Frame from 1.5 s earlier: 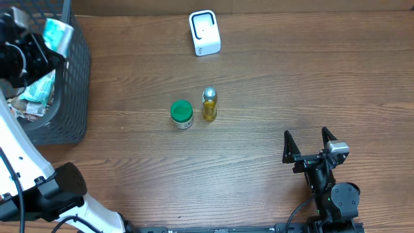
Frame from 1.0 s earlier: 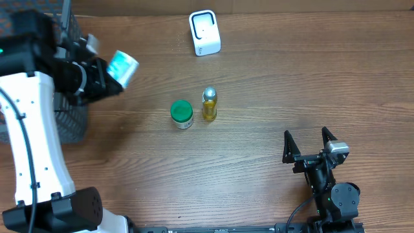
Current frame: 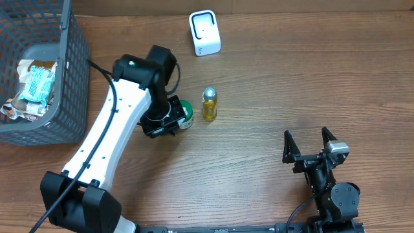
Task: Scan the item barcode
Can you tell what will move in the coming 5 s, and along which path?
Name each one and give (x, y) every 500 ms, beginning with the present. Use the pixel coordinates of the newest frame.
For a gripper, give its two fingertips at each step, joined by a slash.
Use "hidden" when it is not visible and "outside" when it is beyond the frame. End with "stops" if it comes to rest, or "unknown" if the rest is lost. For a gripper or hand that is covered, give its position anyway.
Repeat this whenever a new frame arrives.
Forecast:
robot's left gripper: (174, 133)/(174, 133) (177, 133)/(193, 127) (183, 130)/(184, 129) (176, 135)/(188, 133) (183, 124)/(185, 124) (143, 52)/(148, 51) (36, 8)/(79, 2) outside/(16, 22) (5, 69)/(45, 60) (18, 87)/(53, 79) (25, 95)/(58, 88)

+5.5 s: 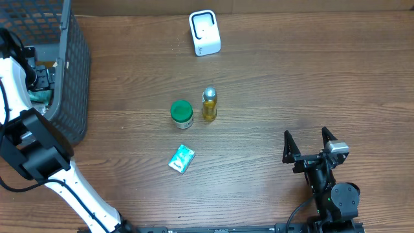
brown and white snack bag: (30, 91) (30, 91) (32, 91) (30, 82) (21, 53) (40, 38) (126, 65) (114, 80) (102, 96) (149, 113) (146, 122)
long teal packet: (38, 85) (38, 85) (39, 86) (36, 78) (25, 55) hidden (130, 58) (119, 73) (108, 89) (153, 106) (153, 116)
robot's left gripper: (22, 91)/(55, 86) (21, 90)/(54, 85) (27, 96)/(60, 93) (38, 95)/(45, 94) outside/(6, 36) (48, 29)/(58, 26) (132, 80)/(140, 78) (97, 99)/(105, 97) (98, 97)/(106, 95) (142, 112)/(149, 111) (139, 121)/(156, 119)

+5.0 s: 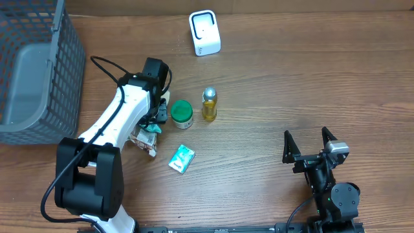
robot's left gripper: (139, 121)/(156, 119) (135, 112)/(160, 110) (98, 66)/(132, 59) (85, 68)/(119, 60) stops
robot's right gripper: (288, 132)/(321, 128) (288, 132)/(321, 128) (288, 132)/(321, 128) (288, 132)/(321, 128) (288, 132)/(321, 128) (288, 132)/(321, 128) (288, 132)/(321, 128) (285, 134)/(317, 129) (308, 123)/(346, 122) (315, 85)/(359, 88) (296, 59)/(337, 64)

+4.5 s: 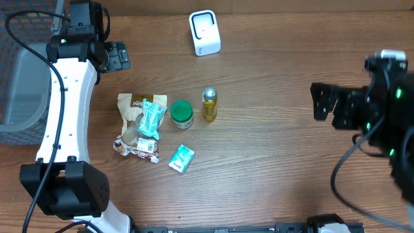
robot's right gripper: (315, 85)/(359, 88) (296, 59)/(337, 64) (275, 64)/(309, 68) (215, 87)/(248, 84) (194, 98)/(227, 90) (193, 100)/(223, 95) (206, 100)/(225, 99) stops

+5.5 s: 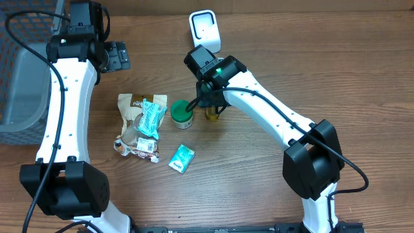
yellow bottle with silver cap: (212, 104) (220, 105) (240, 103) (223, 112) (220, 125) (226, 120) (231, 71) (232, 27) hidden (209, 13) (209, 10)
robot's right gripper: (208, 100)/(220, 99) (220, 95)/(230, 96) (251, 90)/(257, 93) (232, 101)/(236, 102) (233, 115)/(238, 115) (239, 118)/(245, 117) (239, 67)/(246, 63) (236, 16)/(245, 10) (205, 21)/(211, 14) (205, 19)/(210, 13) (206, 26)/(210, 20)

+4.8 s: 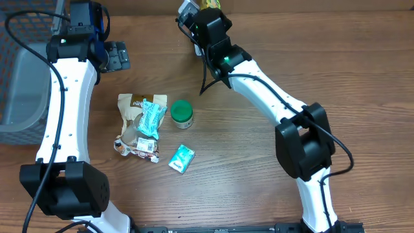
yellow bottle with silver cap: (210, 10) (209, 12) (209, 11) (212, 6) hidden hidden (338, 97) (337, 101) stops
robot's right gripper: (205, 20)/(210, 13) (204, 18)/(208, 12) (201, 20)/(206, 14) (214, 7)/(221, 2) (283, 18)/(293, 16) (339, 62)/(348, 65) (344, 84)/(352, 88) (338, 89)/(349, 95) (337, 82)/(360, 92) (311, 45)/(332, 55) (243, 69)/(270, 74)

